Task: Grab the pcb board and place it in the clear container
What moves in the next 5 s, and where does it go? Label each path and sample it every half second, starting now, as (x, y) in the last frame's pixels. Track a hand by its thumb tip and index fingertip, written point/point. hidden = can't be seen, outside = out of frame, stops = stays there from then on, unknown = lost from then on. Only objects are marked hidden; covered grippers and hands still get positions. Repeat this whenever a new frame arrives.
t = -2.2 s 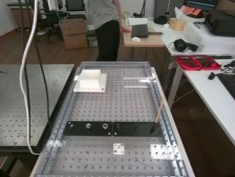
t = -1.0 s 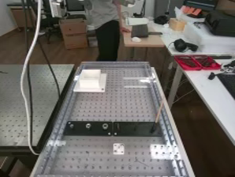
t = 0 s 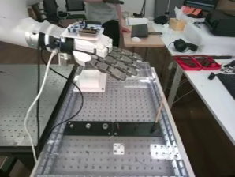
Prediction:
five-fingered robot hand: (109, 62)/(141, 59) (106, 86)/(137, 84) (109, 100)/(129, 98) (114, 106)/(126, 103) (116, 110)/(126, 107) (117, 115)/(125, 112) (118, 120)/(124, 117) (118, 122)/(124, 120) (118, 124)/(123, 122) (117, 125)/(122, 124) (117, 126)/(121, 125)
human hand in black glove on the left: (116, 3)/(123, 3) (116, 11)/(123, 11) (118, 16)/(124, 16) (119, 19)/(124, 19) (120, 22)/(125, 22) (120, 24)/(125, 24) (121, 27)/(125, 26) (121, 28)/(125, 27) (121, 29)/(125, 28) stops

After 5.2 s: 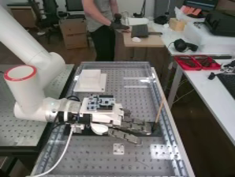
small red PCB board: hidden hidden hidden hidden hidden (121, 60) (125, 73) (127, 73) (129, 74) (130, 79) (130, 81)
five-fingered robot hand: (117, 126)/(121, 125) (117, 126)/(121, 125) (117, 126)/(121, 125) (118, 112)/(122, 111) (118, 81)/(122, 80) (120, 60)/(123, 59) (123, 72)/(127, 72) (125, 72)/(129, 72) (127, 72)/(132, 71) (128, 68)/(142, 66) (121, 57)/(148, 51)
human hand in black glove on the left: (122, 30)/(124, 30) (122, 31)/(124, 30) (122, 29)/(124, 29) (122, 20)/(124, 19) (122, 9)/(124, 8) (123, 11)/(125, 10) (124, 15)/(126, 15) (124, 15)/(127, 15) (124, 15)/(129, 15) (123, 9)/(129, 7) (120, 1)/(127, 0)
bare human hand on the right: (122, 32)/(130, 32) (122, 32)/(130, 32) (122, 32)/(130, 32) (122, 32)/(130, 32) (122, 32)/(130, 32) (122, 32)/(130, 32) (122, 32)/(130, 32) (122, 32)/(130, 32) (122, 32)/(130, 32) (127, 31)/(135, 30) (132, 32)/(139, 30)

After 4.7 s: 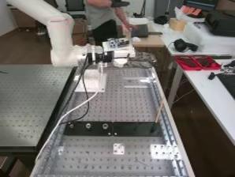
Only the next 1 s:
five-fingered robot hand: (128, 67)/(146, 64) (116, 52)/(145, 45) (103, 46)/(137, 32)

